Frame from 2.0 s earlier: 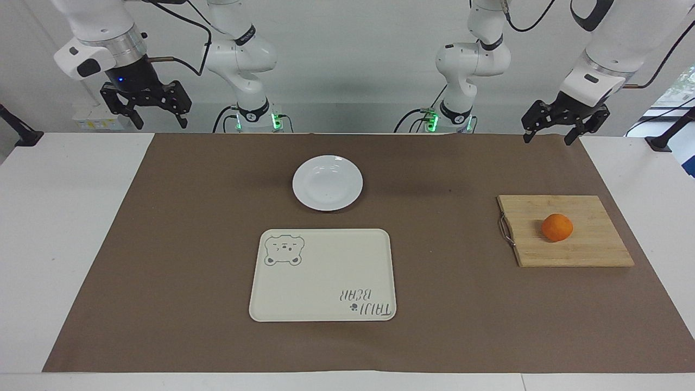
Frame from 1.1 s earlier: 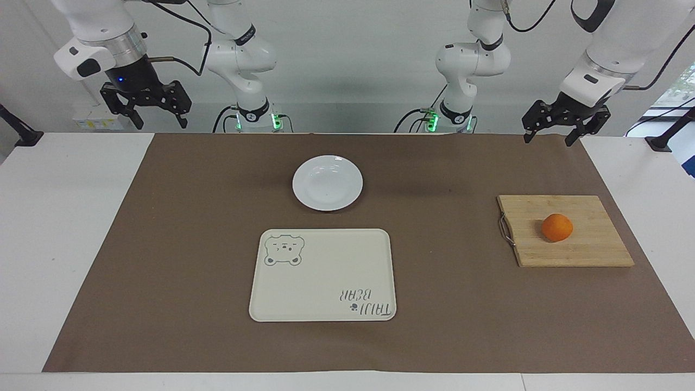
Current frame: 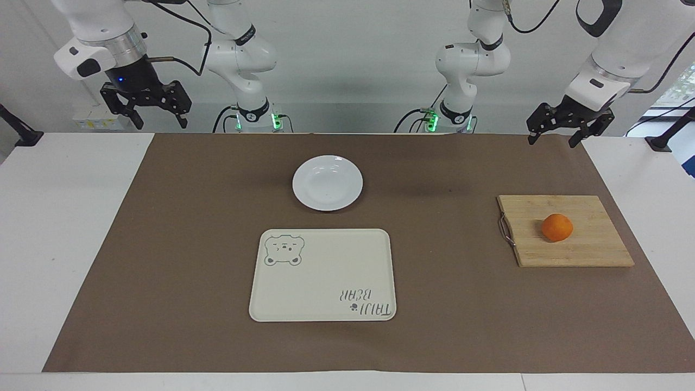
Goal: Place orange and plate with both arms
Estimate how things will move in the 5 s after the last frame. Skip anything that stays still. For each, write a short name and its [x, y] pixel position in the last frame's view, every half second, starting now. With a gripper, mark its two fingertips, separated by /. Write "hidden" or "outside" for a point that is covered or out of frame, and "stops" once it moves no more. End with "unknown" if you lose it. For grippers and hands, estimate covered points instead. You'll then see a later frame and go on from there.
orange: [557, 227] [557, 227] [557, 227] [557, 227] [557, 227] [557, 227] [557, 227] [561, 227] [565, 217] [560, 195] [561, 166]
right gripper: [531, 143]/[571, 147] [538, 149]/[580, 153] [558, 162]/[599, 166] [572, 187]/[611, 193] [568, 210]/[603, 216] [549, 222]/[581, 227] [543, 227]/[571, 231] [546, 228]/[574, 230] [548, 219]/[580, 219] [542, 196]/[576, 195] [542, 167]/[580, 165]

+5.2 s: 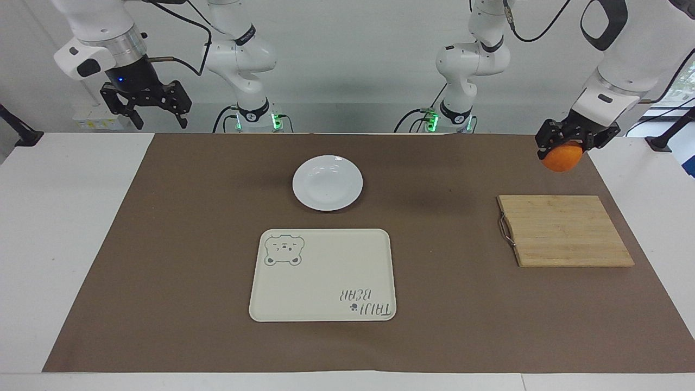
orange: [561, 155] [514, 154] [451, 154] [397, 165] [357, 170] [336, 173] [327, 173] stops
left gripper: [140, 129]/[185, 128] [140, 129]/[185, 128] [140, 129]/[185, 128] [140, 129]/[185, 128] [140, 129]/[185, 128] [140, 129]/[185, 128] [140, 129]/[185, 128] [148, 133]/[190, 131] [173, 148]/[213, 142] [205, 166]/[239, 154] [235, 184]/[261, 170]
right gripper: [542, 156]/[581, 154] [495, 155]/[532, 152] [434, 155]/[469, 152] [382, 165]/[413, 162] [343, 171]/[370, 168] [323, 174]/[348, 171] [316, 176]/[342, 174] [336, 180]/[367, 178] [398, 188]/[433, 185] [467, 184]/[505, 184] [517, 167]/[556, 169]

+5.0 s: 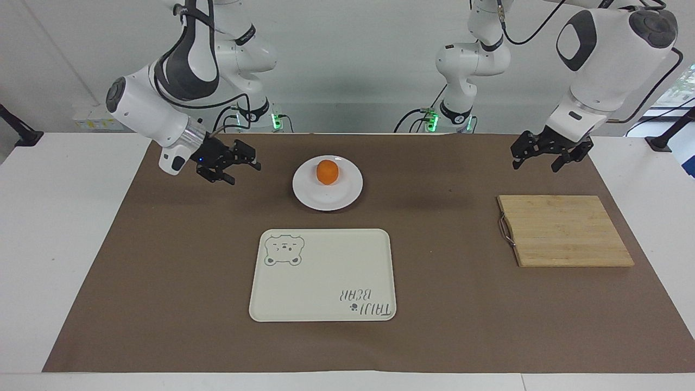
orange: [328, 172] [328, 172] [328, 172] [328, 172] [328, 172] [328, 172] [331, 172] [332, 170] [328, 171] [327, 188] [328, 217]
white plate: [328, 182] [328, 182] [328, 182] [328, 182] [328, 182] [328, 182] [331, 182] [332, 181] [328, 184] [326, 202] [327, 231]
left gripper: [233, 184]/[260, 169] [251, 188]/[272, 174] [271, 186]/[287, 172] [286, 184]/[300, 172] [296, 183]/[307, 172] [304, 181]/[312, 175] [307, 180]/[310, 177] [306, 180]/[308, 177] [302, 183]/[304, 180] [298, 200]/[300, 197] [298, 225]/[300, 222]
right gripper: [516, 168]/[555, 171] [527, 153]/[567, 155] stops

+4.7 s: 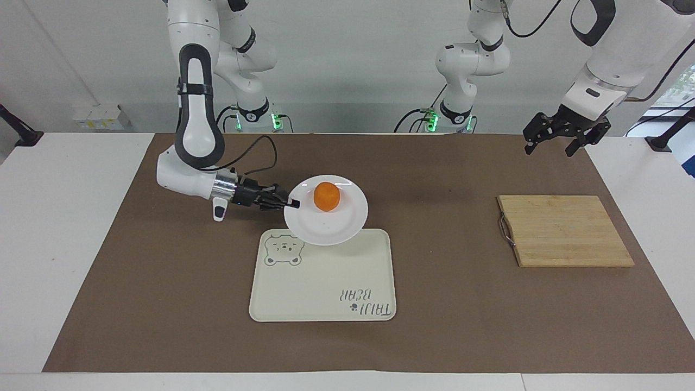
orange: [327, 195] [329, 226] [333, 245] stops
white plate: [326, 210] [327, 240] [330, 259] stops
left gripper: [298, 207]/[300, 204] [298, 233]/[300, 230] [301, 251]/[303, 248] [300, 255]/[303, 251] [299, 254]/[301, 251] [299, 256]/[303, 253] [283, 256]/[300, 247] [249, 246]/[275, 238] [213, 226]/[247, 221] [179, 180]/[218, 180] [157, 133]/[199, 133]

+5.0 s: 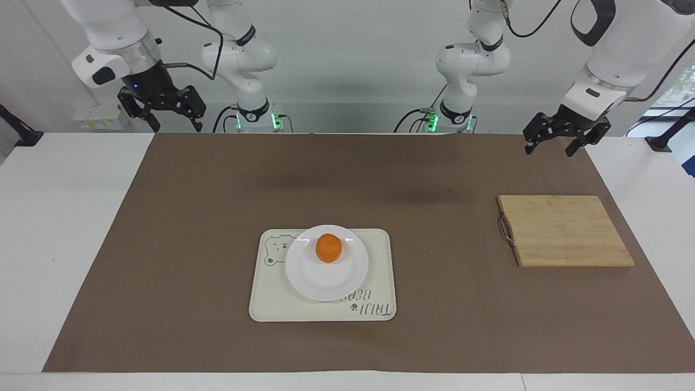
left gripper: [156, 131]/[199, 131] [161, 125]/[202, 124] [148, 125]/[190, 125] [142, 128]/[184, 128] [139, 130]/[181, 130] [145, 129]/[188, 130] stops

